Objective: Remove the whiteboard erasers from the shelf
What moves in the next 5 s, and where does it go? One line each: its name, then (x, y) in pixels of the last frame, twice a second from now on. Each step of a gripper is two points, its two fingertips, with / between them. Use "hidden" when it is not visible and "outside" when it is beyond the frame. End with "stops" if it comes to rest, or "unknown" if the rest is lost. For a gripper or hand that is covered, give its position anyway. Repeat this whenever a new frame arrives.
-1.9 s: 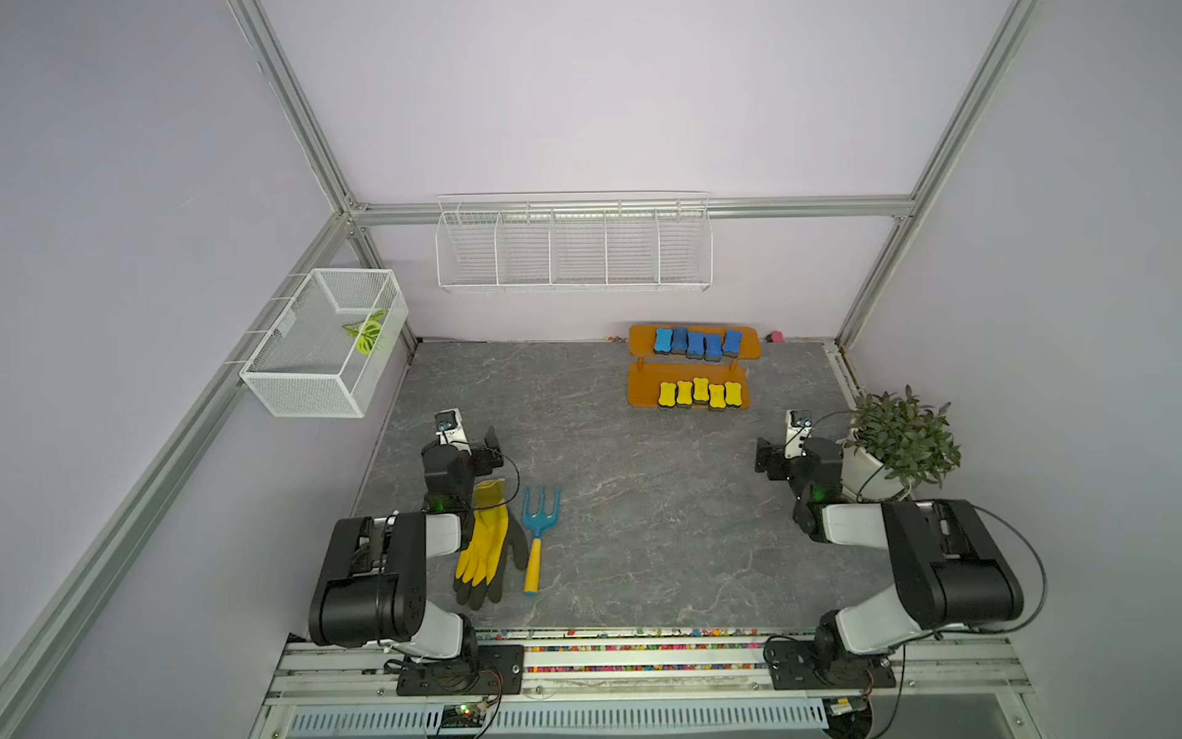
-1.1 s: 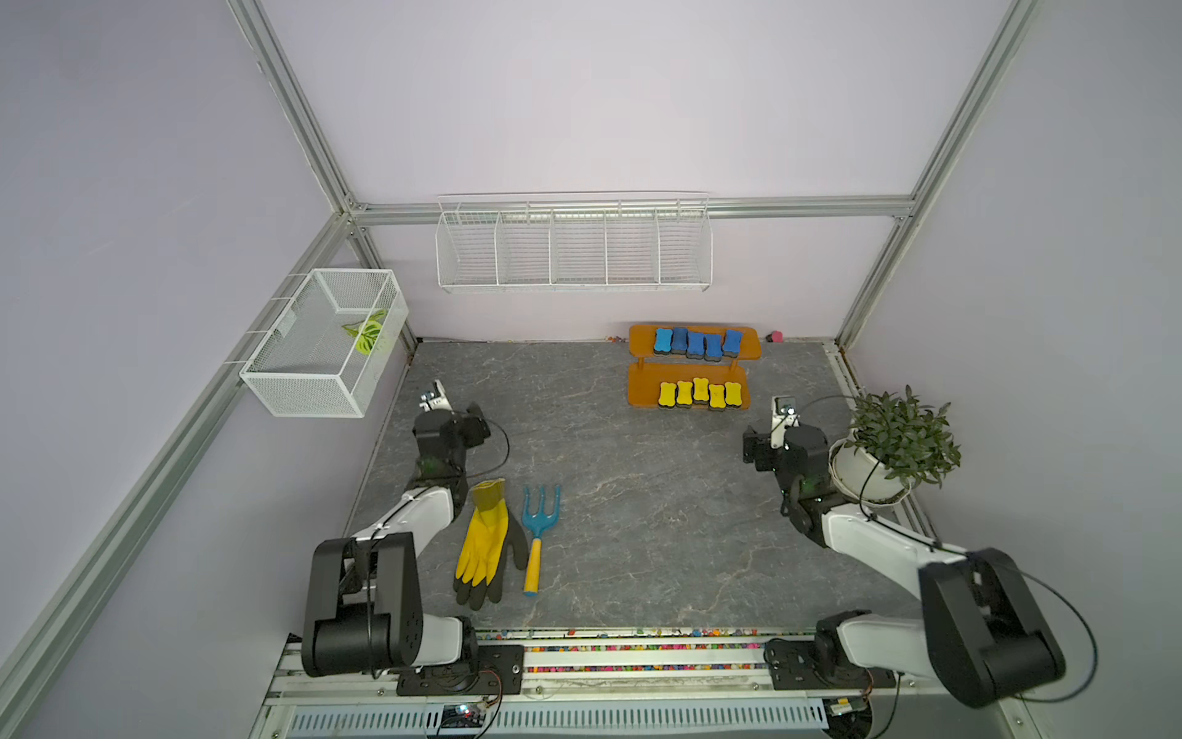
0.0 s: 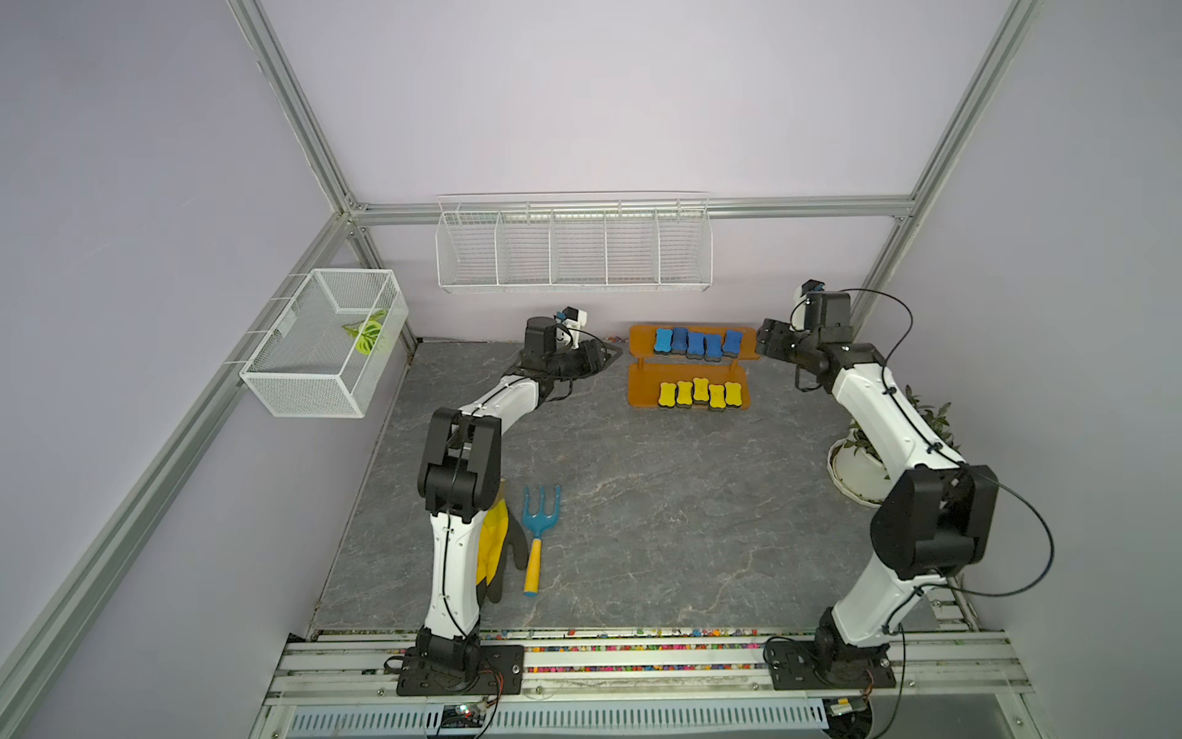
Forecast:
orange wooden shelf: (693, 364) (693, 364) (693, 364) (693, 364) (693, 364) (679, 371) (664, 384) (648, 399) (645, 404) stops
light blue eraser: (663, 340) (663, 340) (663, 340) (663, 340) (663, 340) (648, 348) (631, 361) (613, 377) (610, 380) stops
blue eraser: (680, 340) (680, 340) (680, 340) (680, 340) (680, 340) (664, 348) (648, 361) (632, 375) (628, 380) stops
blue eraser: (696, 344) (696, 344) (696, 344) (696, 344) (696, 344) (682, 351) (666, 363) (648, 379) (647, 384) stops
blue eraser: (713, 347) (713, 347) (713, 347) (713, 347) (713, 347) (699, 353) (683, 365) (667, 381) (665, 387) stops
blue eraser: (731, 344) (731, 344) (731, 344) (731, 344) (731, 344) (718, 348) (703, 360) (687, 375) (685, 382) stops
yellow eraser: (667, 394) (667, 394) (667, 394) (667, 394) (667, 394) (656, 402) (640, 415) (622, 430) (619, 434) stops
yellow eraser: (683, 394) (683, 394) (683, 394) (683, 394) (683, 394) (672, 399) (657, 411) (641, 427) (638, 432) stops
yellow eraser: (700, 390) (700, 390) (700, 390) (700, 390) (700, 390) (689, 395) (674, 408) (658, 423) (656, 428) stops
yellow eraser: (717, 395) (717, 395) (717, 395) (717, 395) (717, 395) (706, 400) (692, 412) (676, 429) (673, 435) stops
yellow eraser: (733, 394) (733, 394) (733, 394) (733, 394) (733, 394) (721, 396) (707, 408) (693, 425) (691, 433) stops
robot's left gripper: (612, 357)/(623, 352) (623, 347)/(632, 340) (633, 347)/(641, 340) (637, 343)/(641, 338) (636, 346)/(641, 341) (626, 353)/(629, 349) (596, 373)/(599, 369) (585, 382)/(589, 378) (583, 385)/(587, 380) (583, 388)/(587, 383) (581, 396)/(591, 388)
robot's right gripper: (758, 333)/(793, 342) (750, 336)/(782, 345) (758, 328)/(783, 338) (755, 340)/(769, 347) (752, 341)/(759, 345) (742, 342)/(747, 345) (717, 356)/(722, 358) (712, 376)/(717, 378) (711, 384)/(716, 385) (712, 386)/(717, 387) (717, 389)/(726, 390)

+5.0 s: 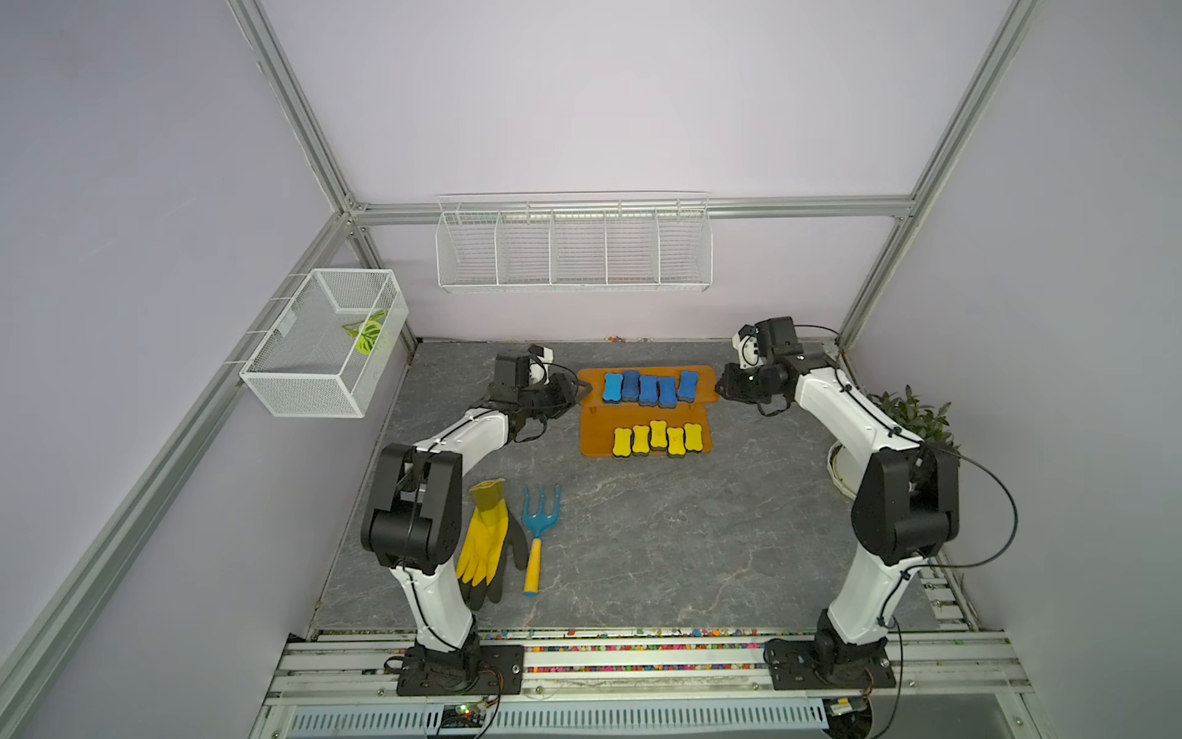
blue eraser: (687, 386) (687, 386) (687, 386) hidden hidden hidden hidden hidden hidden hidden (717, 589)
robot's left gripper: (581, 396)/(591, 388) (552, 385)/(568, 378) (547, 397)/(565, 391) (547, 399)/(565, 394) (547, 400)/(566, 395) (546, 401)/(565, 395) (545, 405)/(564, 400) (554, 409)/(573, 405) stops
robot's right gripper: (717, 389)/(726, 390) (702, 377)/(719, 377) (680, 377)/(703, 376) (680, 378)/(703, 377) (678, 385)/(701, 383) (681, 385)/(701, 383) (687, 387)/(703, 386) (704, 470)/(721, 468) (704, 562)/(721, 559) (701, 585)/(720, 582) (704, 584)/(735, 579)

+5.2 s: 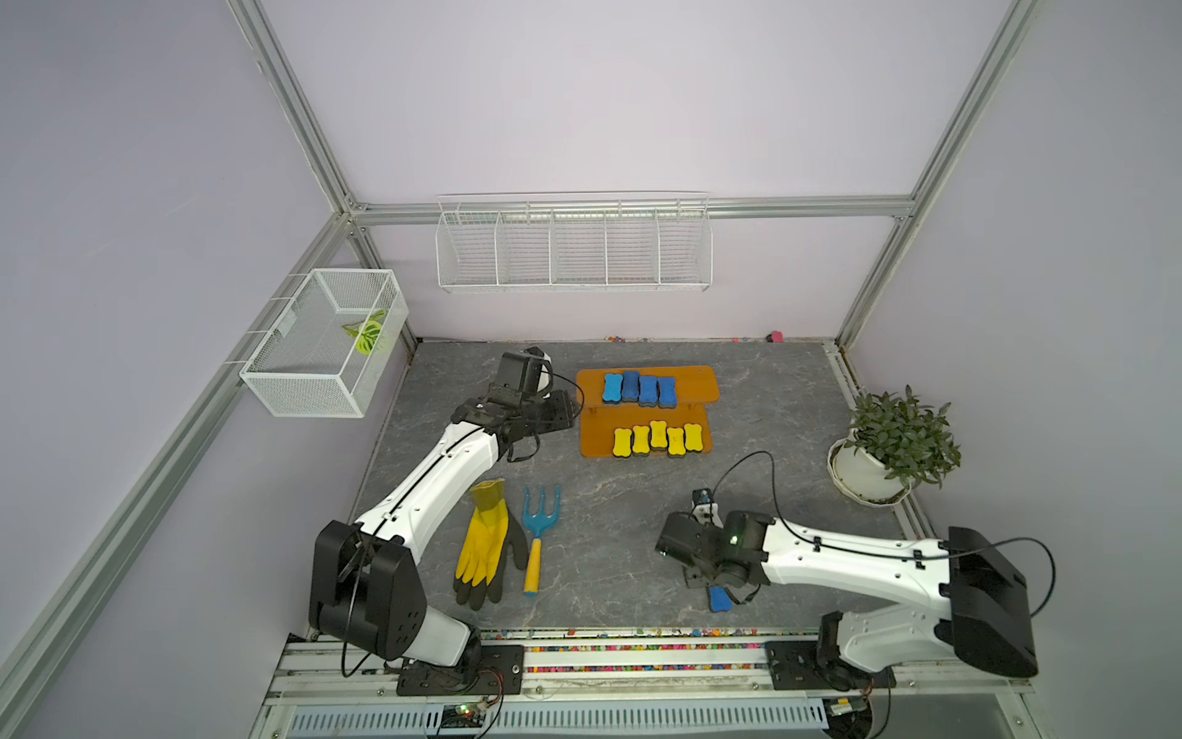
robot's right gripper: (692, 562)/(724, 558) (682, 442)/(709, 443) (661, 384)/(687, 383) (660, 385)/(685, 383) (658, 389)/(682, 387) (661, 391)/(683, 389) (665, 391)/(680, 389) (666, 419)/(681, 416) (666, 534)/(681, 531) (677, 576)/(694, 574) (677, 589)/(695, 587)

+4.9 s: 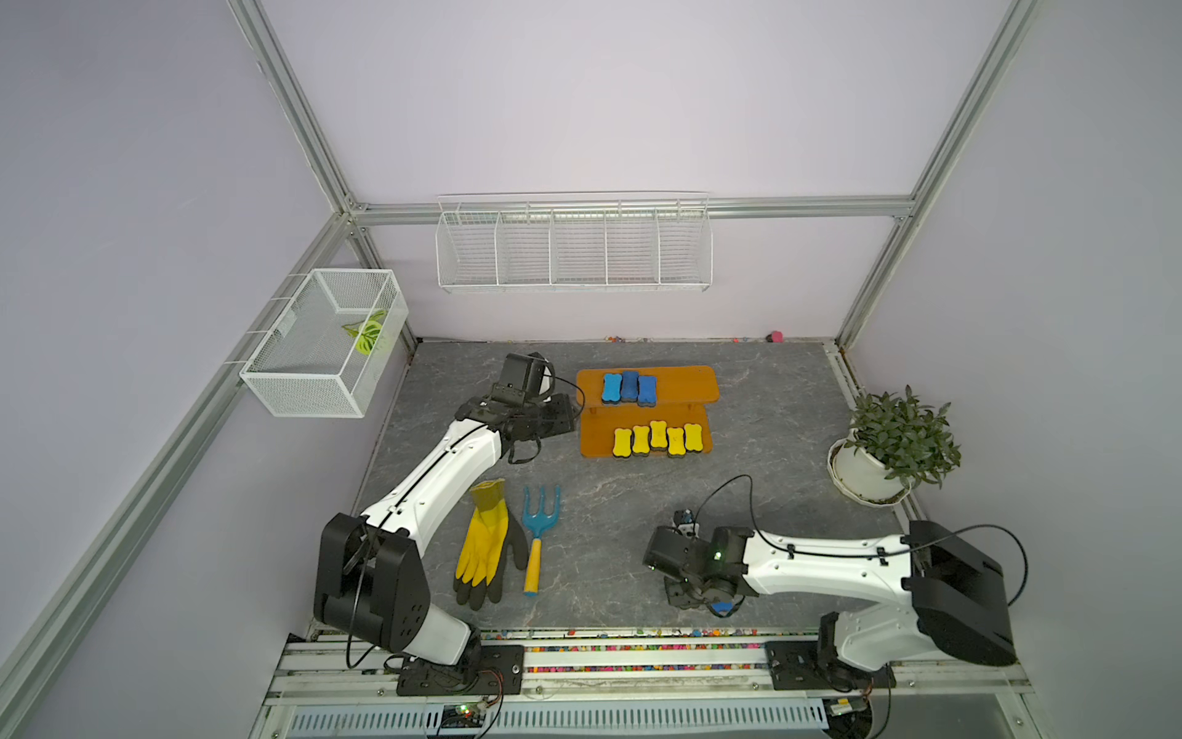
robot's left gripper: (557, 420)/(578, 415) (557, 420)/(578, 414) (558, 420)/(578, 414) (570, 407)/(587, 402) (584, 394)/(598, 390) (598, 380)/(609, 377) (598, 391)/(610, 388) (602, 387)/(613, 384) stops
robot's right gripper: (676, 587)/(693, 585) (677, 592)/(698, 590) (667, 565)/(692, 561) (673, 430)/(696, 433) (655, 379)/(673, 382) (666, 390)/(683, 393) (669, 387)/(685, 391) (668, 392)/(684, 395) (669, 398)/(685, 401) (674, 396)/(691, 399) (679, 395)/(695, 398)

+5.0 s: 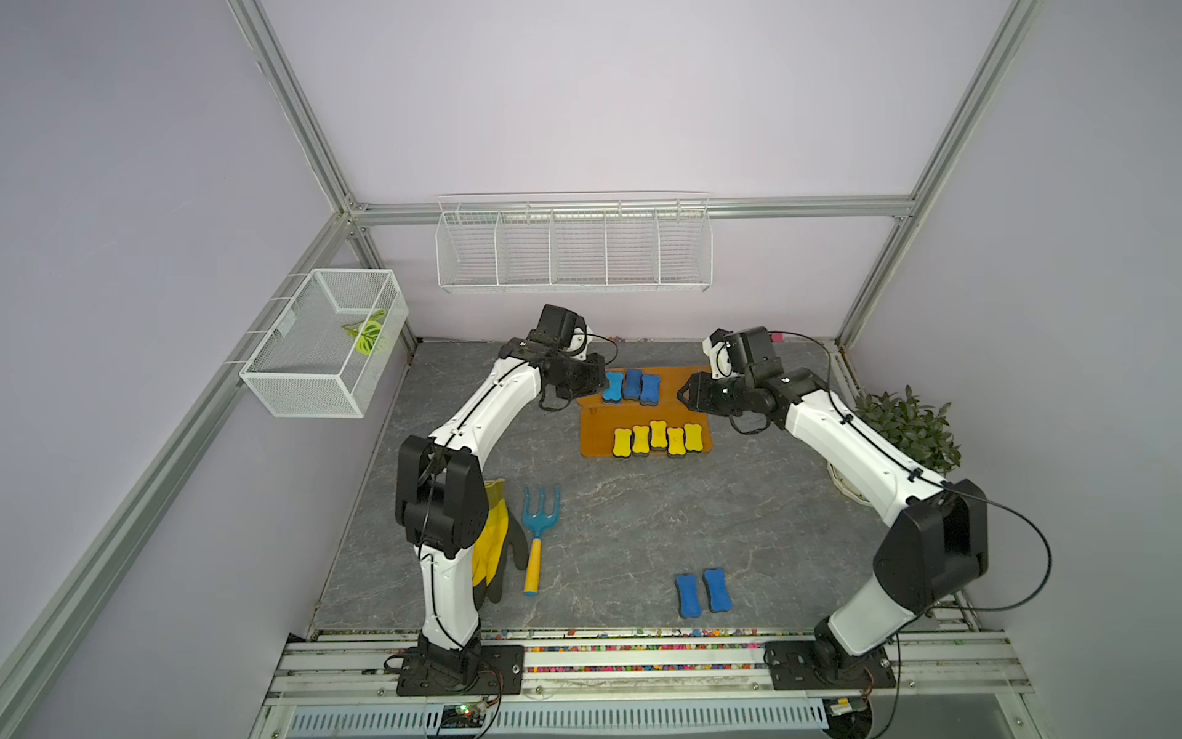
light blue eraser: (613, 386) (607, 425) (600, 505) (591, 558) (590, 571) (589, 579) (589, 580) (589, 585) stops
robot's left gripper: (607, 385)/(608, 385) (595, 412)/(596, 412) (586, 523)/(587, 523) (581, 561)/(582, 561) (576, 580)/(585, 577) (561, 574)/(571, 571) (549, 557)/(558, 553) (548, 556)/(557, 553) (545, 554)/(555, 550) (568, 479)/(577, 475) (606, 380)/(618, 376)
robot's right gripper: (679, 395)/(695, 398) (686, 397)/(703, 400) (672, 439)/(689, 437) (629, 502)/(645, 495) (608, 526)/(622, 517) (588, 544)/(598, 537) (584, 555)/(590, 550) (587, 564)/(592, 559) (587, 570)/(594, 563) (622, 467)/(634, 461) (669, 439)/(682, 436)

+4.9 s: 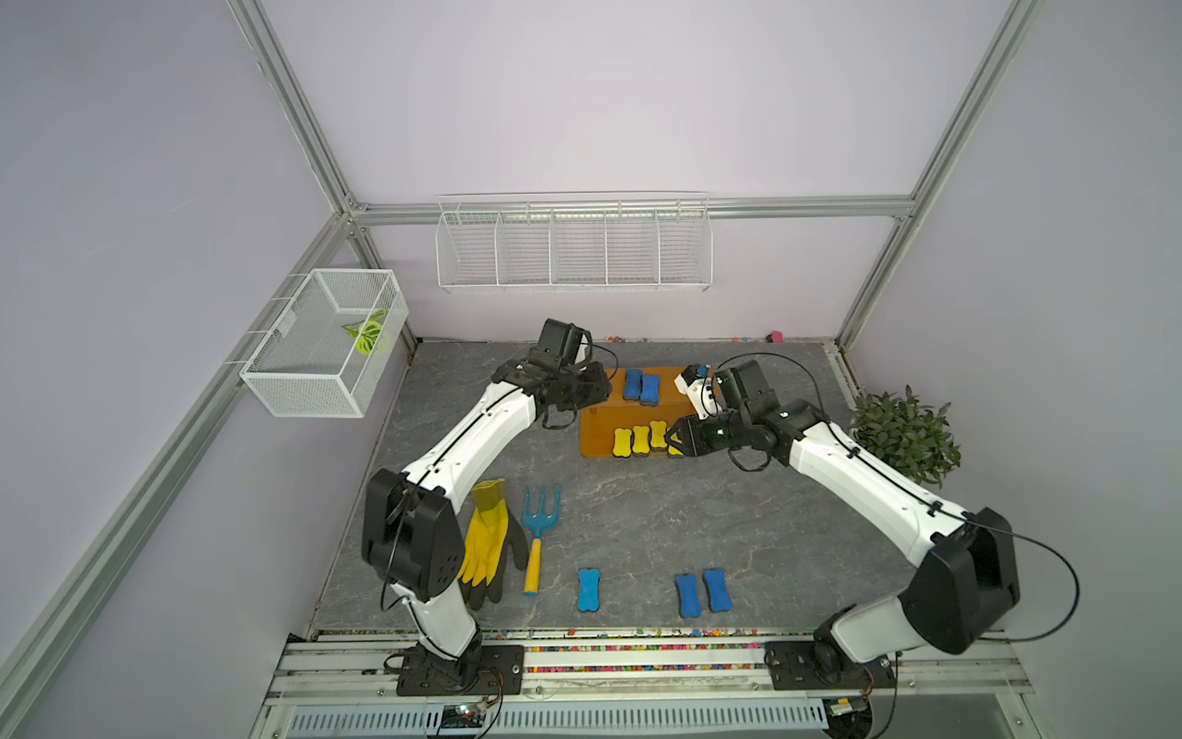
blue eraser: (632, 384) (632, 384) (632, 384) (632, 384) (628, 388) (622, 392) (622, 482) (615, 545) (615, 551) (615, 557) (615, 565)
robot's left gripper: (601, 392)/(612, 388) (615, 376)/(627, 373) (619, 384)/(631, 380) (624, 387)/(633, 384) (629, 385)/(630, 385) (616, 393)/(617, 392) (615, 484)/(616, 484) (609, 546)/(609, 546) (602, 560)/(613, 557) (592, 527)/(606, 523) (553, 500)/(565, 495)
robot's right gripper: (665, 439)/(678, 436) (672, 431)/(684, 429) (674, 429)/(686, 427) (675, 430)/(687, 428) (677, 431)/(689, 429) (678, 429)/(689, 427) (670, 442)/(682, 439) (631, 501)/(642, 496) (620, 520)/(631, 515) (604, 534)/(615, 528) (600, 548)/(611, 541)

